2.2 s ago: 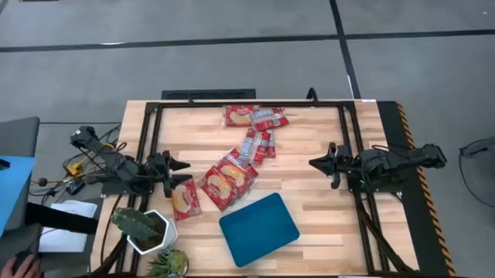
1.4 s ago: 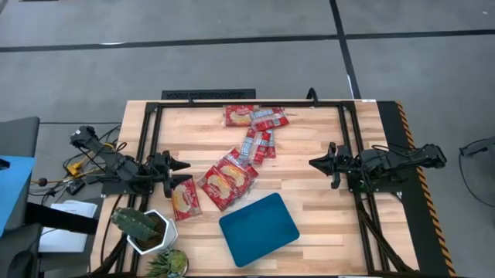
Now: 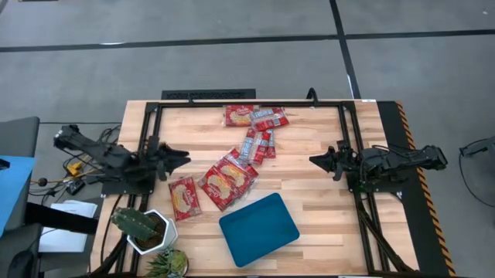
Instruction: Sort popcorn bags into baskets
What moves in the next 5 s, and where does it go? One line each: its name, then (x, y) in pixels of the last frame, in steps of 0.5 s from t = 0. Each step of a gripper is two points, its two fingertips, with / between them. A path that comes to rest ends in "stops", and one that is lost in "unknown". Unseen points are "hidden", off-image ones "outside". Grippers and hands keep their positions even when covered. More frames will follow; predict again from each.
red popcorn bag: (185, 198) (185, 198) (185, 198) (186, 200) (187, 202) (193, 200) (216, 199) (245, 206) (261, 213) (267, 217) (272, 221)
robot's left gripper: (190, 153)/(191, 161) (183, 172)/(193, 177) (173, 185)/(191, 187) (172, 198)/(189, 197) (179, 200)/(185, 199) (194, 196)/(194, 196) (219, 191)/(219, 191) (249, 200)/(249, 200) (274, 214)/(274, 214) (273, 217)/(274, 217) (272, 212)/(280, 211)

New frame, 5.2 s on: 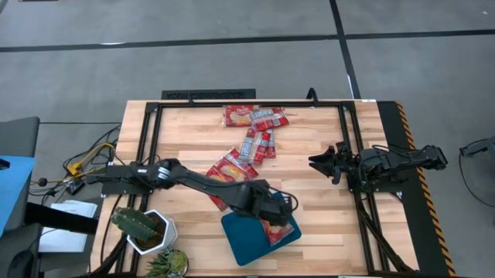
red popcorn bag: (218, 188) (218, 188) (218, 188) (218, 188) (217, 191) (219, 188) (231, 194) (240, 209) (246, 228) (249, 231) (250, 229)
robot's left gripper: (267, 205)/(277, 205) (230, 200)/(241, 198) (216, 190)/(230, 185) (220, 184)/(233, 178) (219, 189)/(227, 185) (226, 184)/(227, 184) (232, 176)/(232, 176) (252, 205)/(252, 205) (252, 217)/(252, 217) stops

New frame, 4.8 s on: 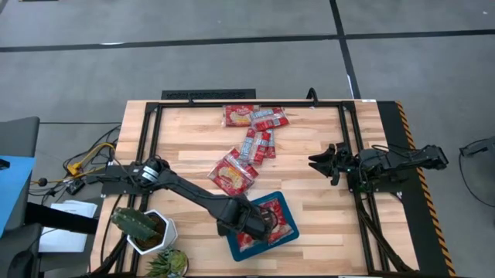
robot's left gripper: (252, 223)/(253, 223) (253, 220)/(261, 219) (273, 204)/(279, 202) (261, 228)/(262, 228) (256, 229)/(257, 229) (237, 194)/(241, 194) (227, 182)/(234, 185) (231, 164)/(231, 177) (239, 164)/(237, 176) (239, 170)/(234, 181) (233, 174)/(232, 176)

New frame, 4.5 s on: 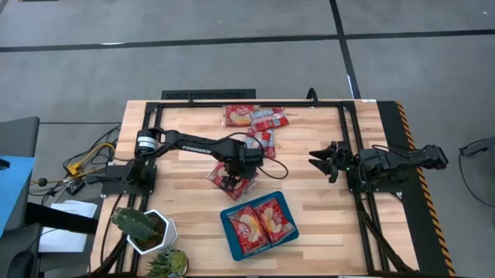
red popcorn bag: (230, 180) (234, 182) (237, 184) (241, 198) (242, 224) (243, 226) (245, 227) stops
robot's left gripper: (239, 170)/(234, 181) (233, 174)/(232, 176) (236, 169)/(236, 169) (249, 195)/(249, 195) (253, 215)/(253, 216) (252, 220)/(252, 220) (254, 219)/(251, 222) (241, 163)/(246, 172) (228, 152)/(235, 160) (228, 157)/(235, 164) (229, 163)/(233, 168)

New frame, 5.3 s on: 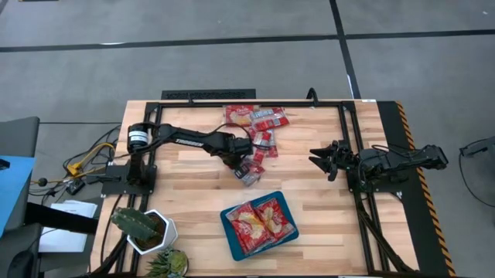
red popcorn bag with nutrition label: (244, 166) (243, 171) (242, 177) (242, 177) (242, 177) (242, 177) (240, 175) (243, 168) (247, 161) (253, 162) (251, 184)
robot's left gripper: (230, 166)/(231, 166) (238, 165)/(238, 165) (245, 158)/(245, 158) (224, 159)/(233, 163) (232, 152)/(241, 164) (232, 156)/(239, 168) (226, 164)/(227, 167) (236, 159)/(236, 159) (246, 149)/(246, 149) (259, 156)/(259, 156) (263, 162)/(263, 162)

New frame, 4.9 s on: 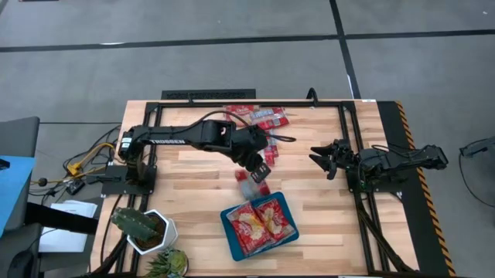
red popcorn bag with nutrition label: (252, 185) (249, 183) (247, 183) (247, 183) (246, 181) (246, 177) (245, 174) (254, 178) (268, 204) (273, 220) (274, 221)
robot's left gripper: (263, 164)/(263, 164) (242, 147)/(245, 152) (253, 158)/(250, 169) (258, 163)/(253, 173) (254, 174)/(248, 182) (246, 178)/(246, 178) (249, 169)/(249, 169) (261, 171)/(261, 171) (274, 196)/(274, 196) (280, 208)/(280, 208) (280, 218)/(280, 218)

